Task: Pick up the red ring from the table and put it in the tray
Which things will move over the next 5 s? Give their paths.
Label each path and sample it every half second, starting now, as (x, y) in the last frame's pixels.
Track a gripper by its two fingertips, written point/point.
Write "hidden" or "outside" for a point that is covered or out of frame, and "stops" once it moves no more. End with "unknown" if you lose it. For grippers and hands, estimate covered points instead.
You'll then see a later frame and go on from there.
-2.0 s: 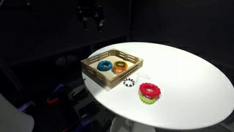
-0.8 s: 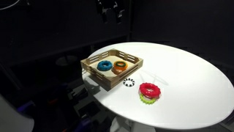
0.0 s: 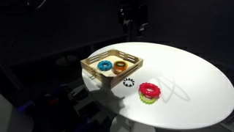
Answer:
gripper: (139, 37)/(126, 35) (147, 50)/(133, 46) (149, 52)/(135, 48) (150, 55)/(137, 51) (158, 70)/(145, 64) (162, 86)/(150, 77) (164, 94)/(152, 84) (162, 96)/(151, 87) (160, 99)/(150, 90) (160, 101)/(151, 92) (158, 101)/(150, 94)

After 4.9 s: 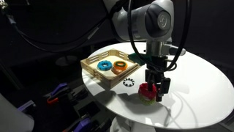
red ring: (148, 90) (149, 91) (149, 89) (149, 80) (145, 68) (138, 60) (135, 59) (134, 58) (128, 56) (119, 55) (112, 56)
gripper: (159, 101)/(151, 94) (154, 99)/(150, 94) (153, 98)/(151, 94) (155, 88)/(152, 85) (150, 73)/(147, 71) (142, 64)/(140, 62) (139, 63)/(136, 62) (139, 63)/(136, 62) (133, 60)/(130, 59) (124, 58)/(121, 57) (117, 59)/(114, 58)

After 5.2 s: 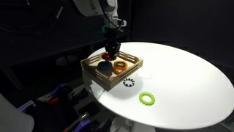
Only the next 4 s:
red ring: (109, 56) (106, 60) (106, 65) (106, 66) stops
gripper: (114, 60)/(112, 59) (111, 63)/(108, 62) (114, 64)/(109, 63) (117, 62)/(108, 61) (124, 60)/(114, 59) (125, 55)/(115, 51) (124, 49)/(114, 45) (126, 42)/(115, 38) (130, 32)/(118, 29)

